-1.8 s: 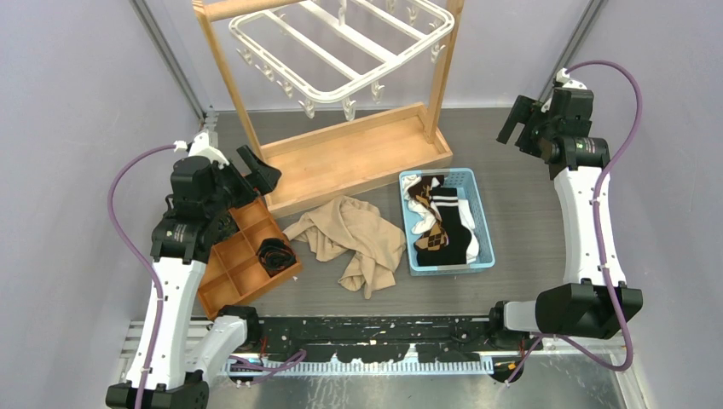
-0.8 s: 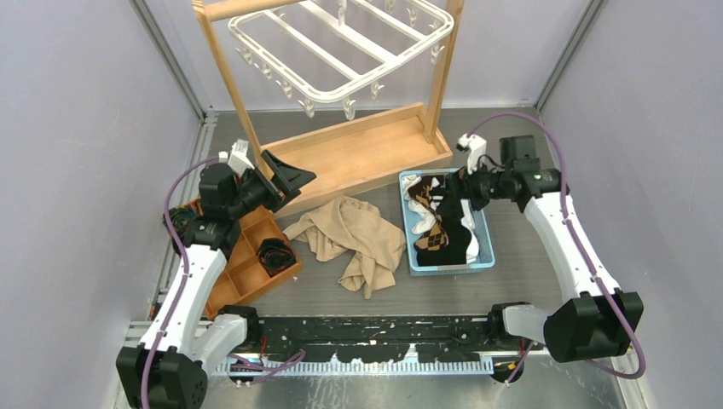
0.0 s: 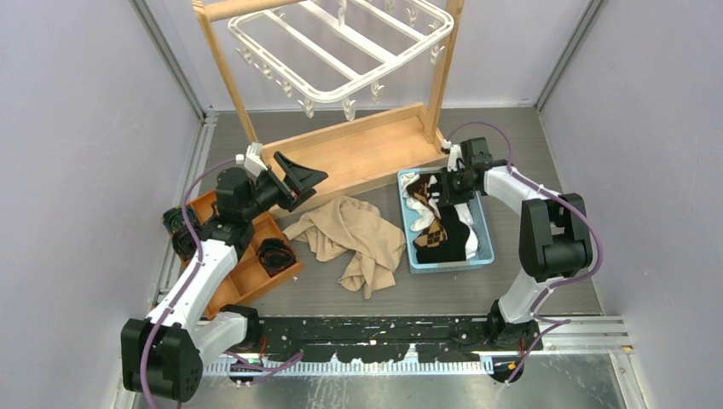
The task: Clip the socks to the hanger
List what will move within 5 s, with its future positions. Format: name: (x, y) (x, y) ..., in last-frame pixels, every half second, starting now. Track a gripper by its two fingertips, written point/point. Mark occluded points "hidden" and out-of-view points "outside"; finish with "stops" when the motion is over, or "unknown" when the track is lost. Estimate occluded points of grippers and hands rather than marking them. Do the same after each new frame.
black sock with white stripes: (448, 224) (451, 218) (450, 224) (446, 223) (445, 223) (445, 221) (445, 220) (447, 212) (439, 194) (424, 187) (417, 195)
robot's left gripper: (316, 190)/(326, 174) (316, 188)/(326, 173) (340, 191)/(350, 181) (337, 192)/(347, 184) (336, 194)/(346, 185) (336, 194)/(346, 185) (335, 195)/(345, 187) (342, 197)/(351, 188) (371, 196)/(381, 189) (393, 170)/(400, 162) (402, 169)/(409, 162)
robot's right gripper: (440, 205)/(444, 204) (449, 192)/(451, 192) (439, 206)/(442, 204) (441, 211)/(449, 207) (446, 202)/(447, 201) (431, 204)/(438, 200) (434, 208)/(435, 207) (446, 184)/(446, 184) (446, 152)/(446, 152) (425, 157)/(425, 157) (413, 167)/(413, 167)

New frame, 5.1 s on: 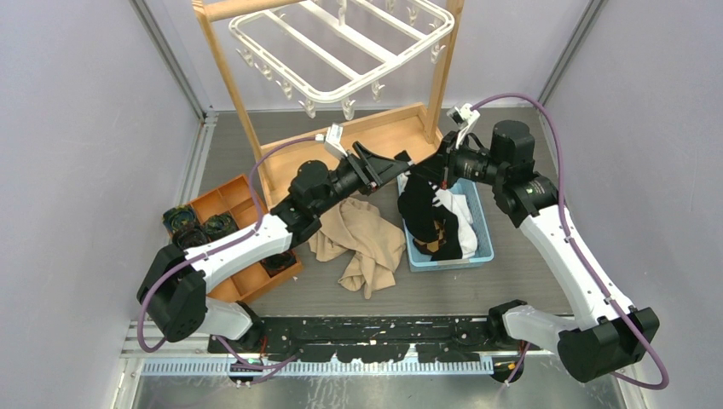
black sock with white stripes: (415, 198) (415, 203) (365, 219) (360, 235) (359, 235) (360, 231) (366, 227) (368, 226) (368, 225) (366, 224) (363, 220)
robot's left gripper: (402, 169)/(408, 164) (403, 169)/(403, 169) (358, 205)/(359, 206) (363, 220)/(363, 221) (360, 213)/(361, 215) (361, 198)/(361, 200) (355, 195)/(364, 211) (362, 192)/(366, 199) (367, 194)/(368, 197) (369, 196)/(369, 198) (357, 189)/(358, 190)
robot's right gripper: (412, 168)/(412, 168) (408, 175)/(409, 174) (400, 217)/(406, 186) (376, 231)/(373, 194) (370, 225)/(370, 197) (370, 203)/(370, 202) (372, 196)/(372, 194) (372, 197)/(373, 195) (372, 196)/(373, 195) (371, 201)/(374, 190) (393, 168)/(412, 137)

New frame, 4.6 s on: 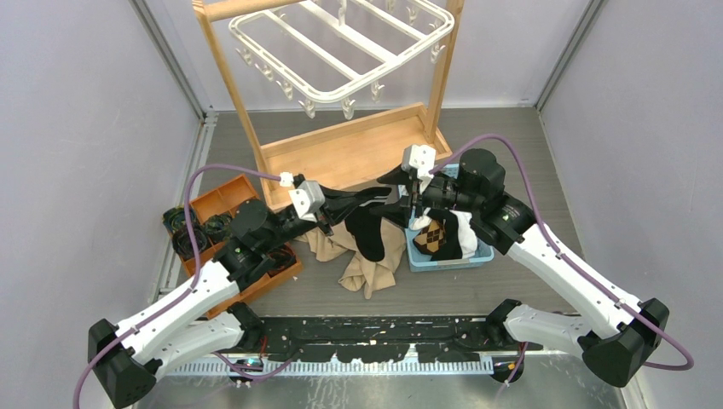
black sock with white stripes: (366, 224) (362, 219) (358, 215) (366, 211) (376, 208) (385, 215) (394, 218) (404, 215) (410, 214) (406, 214) (393, 216)
robot's left gripper: (366, 194)/(366, 195) (356, 188)/(357, 189) (355, 185)/(356, 186) (368, 185)/(369, 186) (382, 182)/(383, 182) (405, 193)/(406, 193) (416, 192)/(416, 193) (419, 189)/(419, 190) (416, 183)/(416, 183) (416, 184)/(417, 184) (377, 192)/(377, 193)
robot's right gripper: (371, 207)/(378, 179) (395, 151)/(415, 123) (390, 144)/(407, 118) (384, 139)/(398, 122) (372, 124)/(375, 124) (378, 127)/(387, 136) (379, 120)/(396, 139) (383, 127)/(400, 147) (387, 122)/(404, 142) (381, 118)/(397, 137) (409, 124)/(435, 124)

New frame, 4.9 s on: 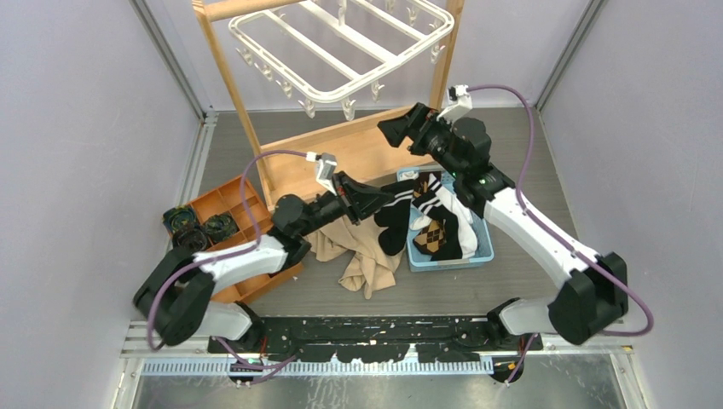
black sock with white stripes: (394, 216) (380, 216) (366, 216) (355, 215) (355, 212) (354, 212) (354, 211) (354, 211) (353, 210) (350, 208) (341, 211)
robot's left gripper: (393, 192)/(394, 193) (360, 199)/(360, 199) (349, 193)/(350, 194) (348, 191)/(348, 192) (348, 189)/(348, 190) (346, 187)/(346, 188) (345, 187)/(346, 188) (345, 187)/(346, 188) (345, 186)/(345, 187) (343, 184)/(343, 185) (332, 184)/(333, 185)
robot's right gripper: (382, 123)/(406, 128) (406, 134)/(429, 118) (391, 106)/(405, 80) (384, 103)/(393, 76) (370, 101)/(379, 74) (360, 98)/(368, 72) (360, 98)/(366, 73) (361, 97)/(366, 73) (361, 98)/(369, 76) (367, 104)/(378, 80) (357, 118)/(366, 96)

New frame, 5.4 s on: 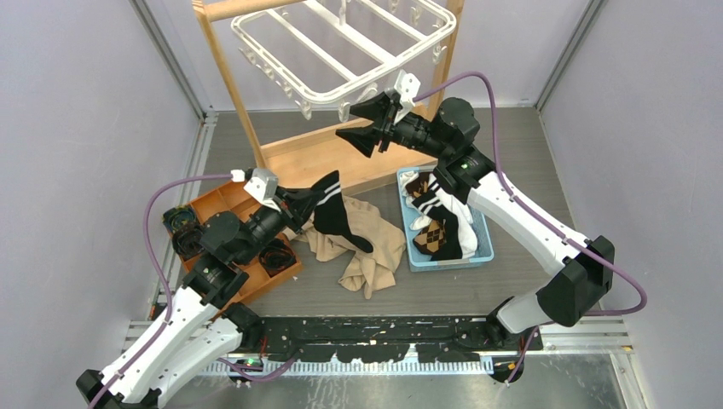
robot's right gripper: (338, 129)/(348, 108) (340, 133)/(353, 104) (331, 121)/(343, 94) (328, 112)/(338, 88) (325, 106)/(335, 83) (325, 105)/(334, 84) (319, 109)/(328, 88) (317, 109)/(326, 88) stops

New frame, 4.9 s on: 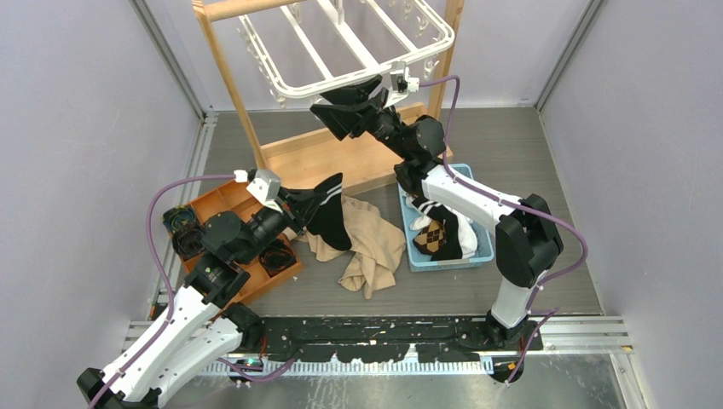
robot's left gripper: (324, 190)/(325, 190) (324, 190)/(325, 190) (324, 189)/(324, 190) (326, 188)/(327, 188) (328, 186)/(328, 186) (329, 185)/(330, 185) (330, 184)/(331, 185) (331, 185)/(332, 186) (334, 183)/(335, 183) stops
robot's right gripper: (312, 105)/(320, 90) (316, 125)/(330, 102) (340, 140)/(360, 109) (378, 122)/(404, 99) (379, 122)/(403, 98) (391, 110)/(415, 88) (389, 107)/(409, 81) (374, 108)/(388, 81) (369, 101)/(380, 73) (359, 102)/(369, 75) (358, 99)/(367, 73)

